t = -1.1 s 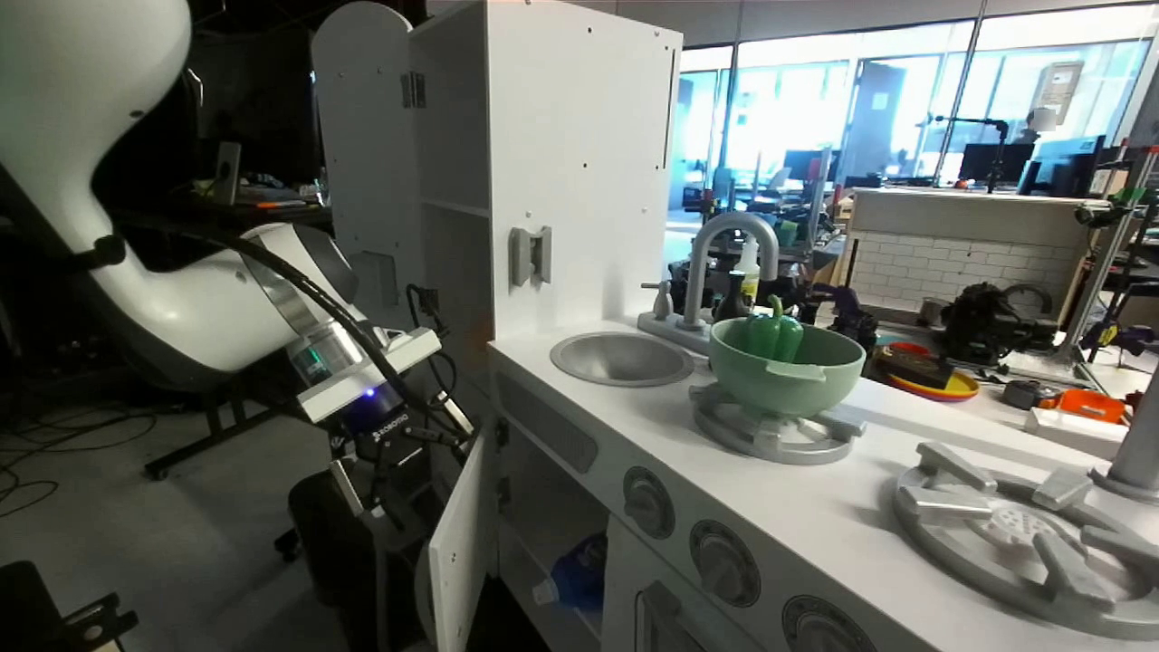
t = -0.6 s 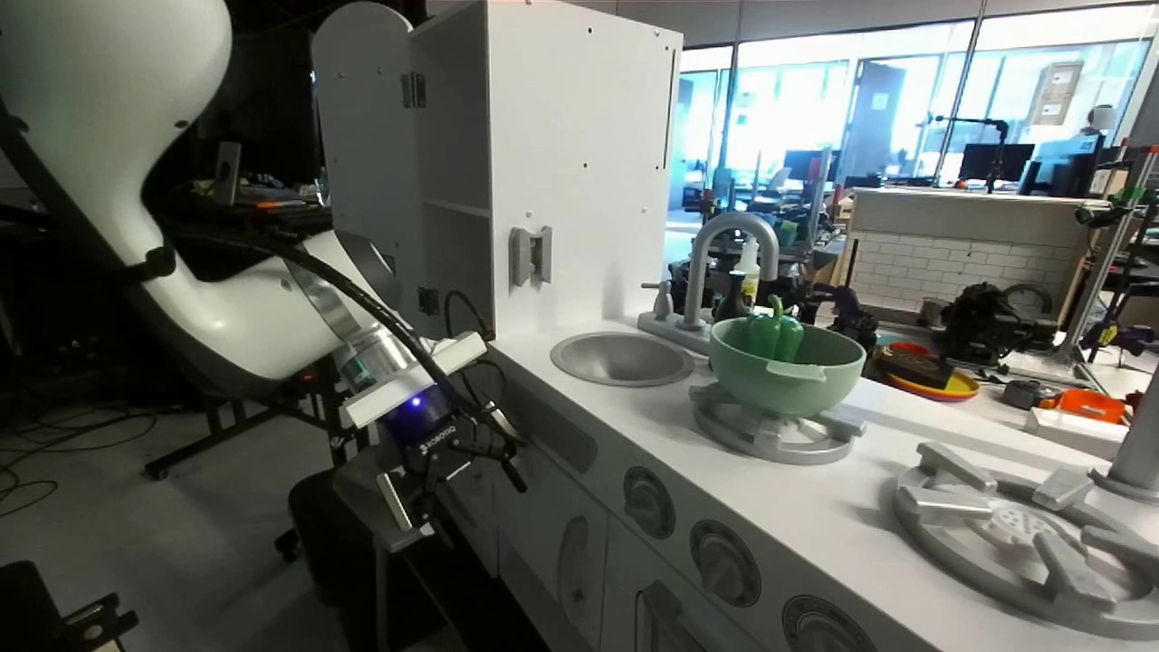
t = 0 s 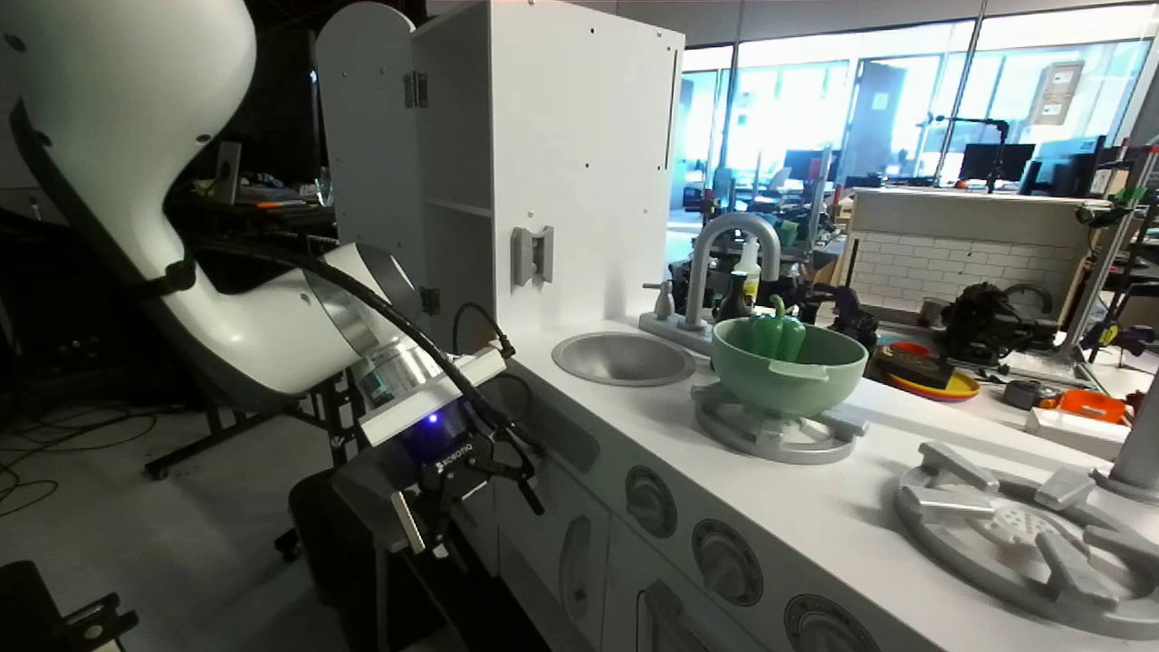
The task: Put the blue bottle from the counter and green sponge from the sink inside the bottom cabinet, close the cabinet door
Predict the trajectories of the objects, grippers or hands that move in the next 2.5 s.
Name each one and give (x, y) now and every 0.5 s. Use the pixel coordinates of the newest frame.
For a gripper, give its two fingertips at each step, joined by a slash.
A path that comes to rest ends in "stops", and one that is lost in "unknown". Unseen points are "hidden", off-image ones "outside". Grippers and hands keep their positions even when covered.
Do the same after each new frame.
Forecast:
gripper: (539, 512)/(471, 567) (527, 485)/(453, 541) (424, 463)/(324, 531) (357, 350)/(223, 393) (275, 82)/(106, 97) outside

